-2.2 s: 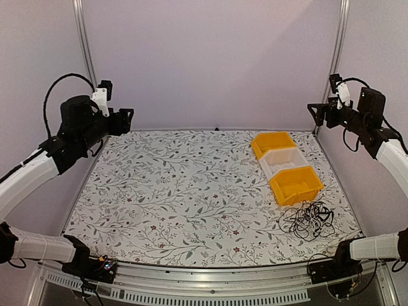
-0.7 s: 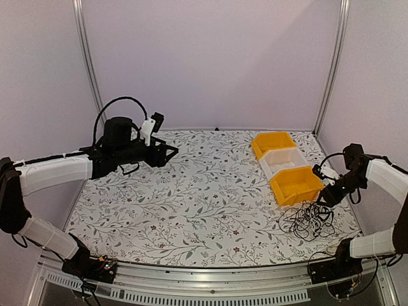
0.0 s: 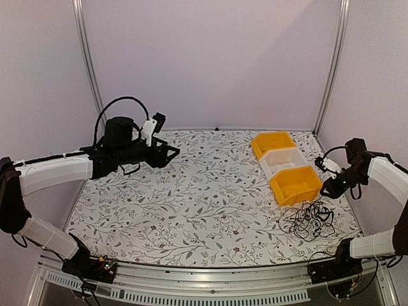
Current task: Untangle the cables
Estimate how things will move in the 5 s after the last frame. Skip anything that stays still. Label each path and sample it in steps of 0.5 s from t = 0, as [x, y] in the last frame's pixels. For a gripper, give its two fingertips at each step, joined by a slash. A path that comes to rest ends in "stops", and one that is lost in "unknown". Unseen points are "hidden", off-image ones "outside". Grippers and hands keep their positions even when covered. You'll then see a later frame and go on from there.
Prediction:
thin black cable: [307, 217] [308, 214] [301, 199] [280, 182] [275, 166] [267, 153] [235, 158] [222, 188] [228, 186] [232, 172] [232, 170]
thick black cable: [316, 218] [316, 217] [308, 205] [279, 204] [260, 208] [241, 216] [209, 203] [180, 212] [188, 220] [206, 224] [211, 225]
thin black cable: [303, 222] [303, 222] [298, 216] [277, 206] [267, 207] [256, 212] [223, 204] [199, 209] [204, 210] [214, 210] [215, 210]
robot's left gripper: [168, 145]/[180, 152] [169, 146]/[181, 153] [193, 148]/[203, 158] [261, 150]/[271, 165] [275, 176]/[280, 184] [248, 203]/[252, 208] [206, 196]/[207, 196] [187, 194]/[189, 196] [190, 187]/[201, 198] [202, 176]/[216, 189] [201, 204]/[209, 218]
robot's right gripper: [322, 193]/[326, 189] [324, 190]/[324, 190] [309, 144]/[309, 144] [290, 126]/[290, 126] [288, 100]/[288, 100] [310, 27]/[310, 27] [285, 49]/[285, 49] [272, 153]/[272, 153] [270, 132]/[270, 132] [260, 94]/[260, 94] [257, 80]/[257, 80]

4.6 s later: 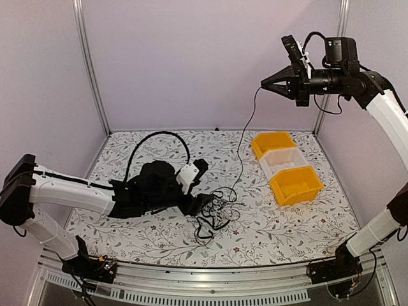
thin black cable: [233, 170] [231, 170] [227, 174] [221, 181] [216, 187] [211, 187] [207, 186] [198, 176] [192, 168] stops
thin black cable: [217, 210] [215, 210] [214, 209] [214, 209] [214, 208] [214, 206] [213, 204] [210, 206] [207, 207] stops
robot's left gripper: [200, 182]/[213, 198] [198, 198]/[206, 214] [220, 171]/[229, 183] [234, 165]/[236, 168] [226, 157]/[226, 157] [214, 149]/[214, 149] [208, 148]/[209, 149] [186, 131]/[186, 131] [168, 105]/[168, 106] [171, 105]/[172, 105] [174, 106]/[174, 106]
robot's right gripper: [262, 85]/[262, 85] [254, 84]/[254, 84] [252, 73]/[252, 73] [250, 72]/[250, 72] [242, 130]/[245, 120] [229, 175]/[231, 166] [215, 177]/[215, 177] [214, 180]/[214, 179] [219, 192]/[221, 189] [212, 192]/[210, 183] [201, 189]/[201, 180]

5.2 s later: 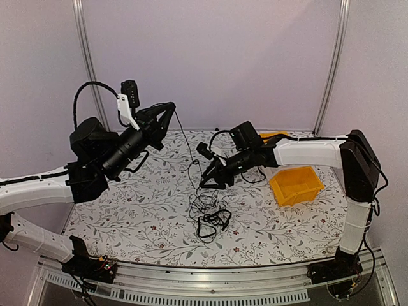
thin black cable: [193, 166] [194, 167] [194, 167] [194, 164] [171, 134] [123, 136] [119, 134] [151, 135] [163, 151] [168, 148] [158, 150]
thin black cable: [207, 207] [206, 205] [206, 204] [206, 203] [210, 196] stops
robot's left gripper: [174, 106]/[175, 106] [175, 106]/[176, 106] [178, 108]/[178, 108] [172, 106]/[172, 106] [90, 50]/[90, 50] [79, 3]/[80, 3] outside [132, 37]/[133, 37] [154, 62]/[154, 62] [146, 58]/[146, 58] [141, 58]/[141, 58]
robot's right gripper: [201, 186]/[204, 177] [205, 183]/[207, 174] [204, 183]/[205, 171] [206, 178]/[206, 178] [223, 173]/[224, 173] [224, 182]/[227, 179] [226, 184]/[231, 179] [227, 141]/[231, 128] [197, 141]/[198, 126] [171, 168]/[172, 154] [160, 169]/[161, 160]

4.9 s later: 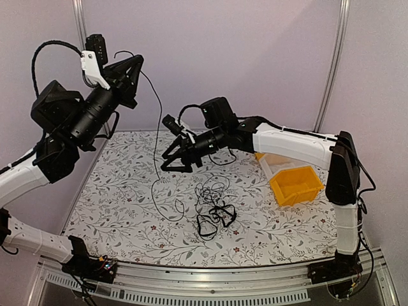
thin black cable: [157, 150] [159, 152] [153, 167] [149, 165] [150, 166] [152, 165] [166, 162] [184, 134] [219, 110] [257, 105] [267, 121]
robot's left gripper: [142, 58]/[142, 58] [140, 60]/[140, 60] [134, 73]/[134, 74] [127, 87]/[127, 87] [128, 79]/[128, 79] [128, 79]/[128, 79] [111, 117]/[111, 117] [127, 139]/[128, 139] [129, 152]/[140, 150] [132, 155]/[141, 153] [134, 155]/[142, 154]
robot's right gripper: [162, 170]/[163, 159] [159, 169]/[158, 161] [159, 169]/[159, 169] [162, 170]/[164, 160] [147, 169]/[151, 160] [143, 164]/[144, 162] [173, 156]/[173, 155] [199, 98]/[199, 98] [234, 63]/[234, 63] [265, 71]/[265, 71] [277, 93]/[278, 93]

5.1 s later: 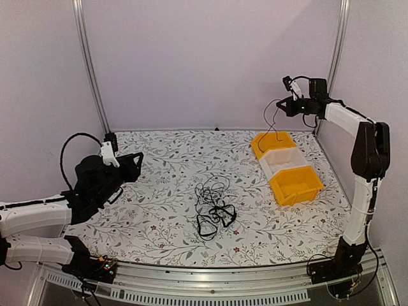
thin black cable: [270, 126] [265, 136] [273, 138] [273, 138] [268, 143] [268, 143] [268, 144] stops
robot's left gripper: [134, 156]/[142, 154] [135, 158]/[143, 157] [135, 159]/[143, 157] [133, 161]/[142, 160] [134, 162]/[142, 161] [144, 158]/[153, 158] [163, 171]/[170, 171] [165, 184]/[169, 185] [177, 193]/[178, 192] [175, 184]/[177, 184] [183, 179]/[187, 181]
robot's right gripper: [277, 104]/[277, 104] [276, 121]/[276, 120] [287, 128]/[287, 127] [286, 127]/[286, 126] [278, 142]/[279, 142] [279, 145]/[286, 140] [291, 139]/[299, 131] [272, 143]/[279, 137] [270, 139]/[272, 136] [276, 138]/[276, 138] [278, 144]/[283, 138]

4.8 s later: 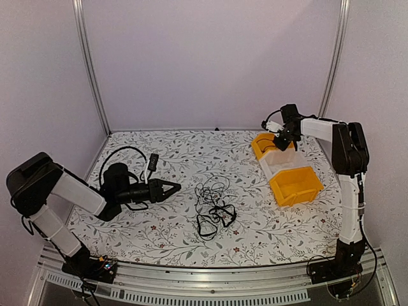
thick black cable: [215, 219] [215, 219] [215, 219] [215, 219] [215, 204] [213, 190] [207, 175] [207, 175] [209, 178] [210, 181] [226, 137]
thin black cable: [211, 193] [211, 193] [211, 193] [211, 193] [212, 195] [208, 191] [208, 189] [209, 190] [210, 191] [210, 192] [214, 184]
robot's left gripper: [178, 186]/[181, 187] [188, 174]/[195, 177] [193, 205]/[201, 212] [195, 216]/[200, 222] [197, 195]/[198, 196] [194, 155]/[194, 156] [185, 119]/[186, 119] [194, 136]/[195, 136] [195, 138]/[196, 139] [211, 156]/[213, 156] [213, 184]/[215, 185]
robot's right gripper: [278, 143]/[278, 142] [281, 135]/[288, 127] [243, 192]/[245, 182] [238, 200]/[239, 190] [235, 203]/[235, 192] [223, 186]/[224, 174] [218, 175]/[218, 161] [215, 155]/[211, 138] [200, 153]/[200, 149] [202, 145]/[202, 145] [222, 65]/[222, 65]

